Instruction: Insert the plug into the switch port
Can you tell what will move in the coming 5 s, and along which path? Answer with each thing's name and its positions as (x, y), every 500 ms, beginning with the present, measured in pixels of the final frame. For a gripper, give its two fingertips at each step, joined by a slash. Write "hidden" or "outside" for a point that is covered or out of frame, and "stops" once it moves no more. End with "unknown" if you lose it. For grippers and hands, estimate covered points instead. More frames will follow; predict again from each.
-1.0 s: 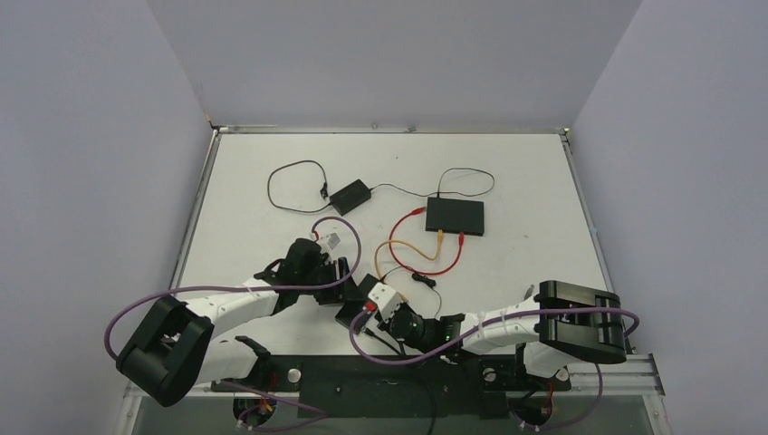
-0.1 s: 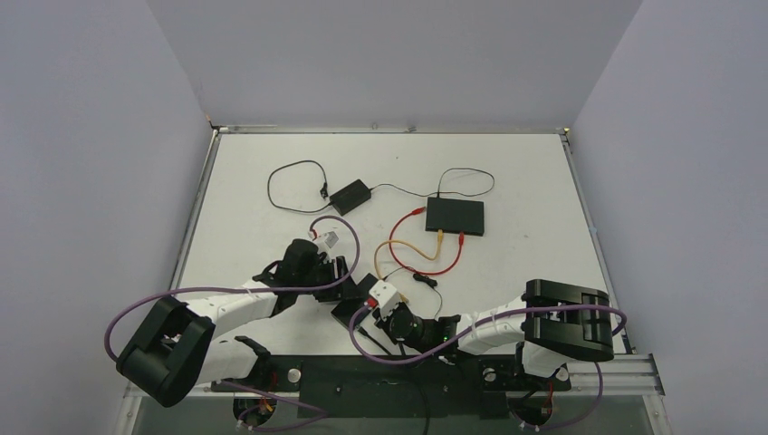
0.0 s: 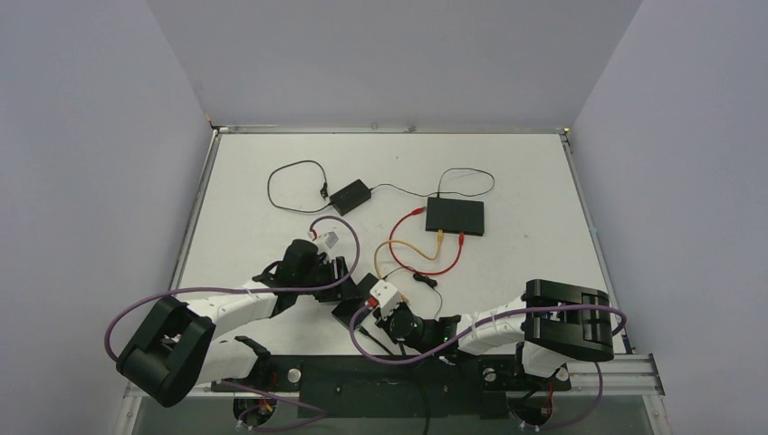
small dark network switch: (356, 302) (362, 296) (364, 292) (366, 289) (364, 293) (364, 279) (361, 262) (356, 247) stops
yellow ethernet cable: (403, 256) (405, 254) (406, 252) (407, 250) (406, 249) (409, 246) (410, 240) (408, 234) stops
black ethernet cable: (410, 374) (413, 369) (414, 367) (415, 364) (428, 365) (424, 359) (406, 350) (386, 341) stops
grey ethernet cable: hidden hidden hidden hidden hidden (454, 321) (447, 314) (437, 303) stops
small black power adapter with cord: (437, 322) (439, 322) (442, 321) (444, 321) (447, 323) (444, 320) (439, 313) (433, 307) stops
robot's left gripper: (352, 296)/(363, 295) (359, 294)/(367, 294) (361, 290)/(369, 290) (363, 287)/(370, 287) (359, 296)/(372, 297) (339, 295)/(355, 292) (332, 287)/(349, 284) (328, 277)/(345, 274) (317, 259)/(337, 258) (302, 246)/(324, 248) (288, 246)/(311, 247)
robot's right gripper: (380, 316)/(381, 315) (385, 310)/(386, 309) (386, 305)/(387, 304) (387, 300)/(388, 299) (390, 297)/(391, 296) (389, 285)/(390, 284) (376, 263)/(377, 262) (371, 253)/(380, 247) (402, 227)/(433, 215) (459, 229)/(494, 227) (502, 226)/(537, 238)

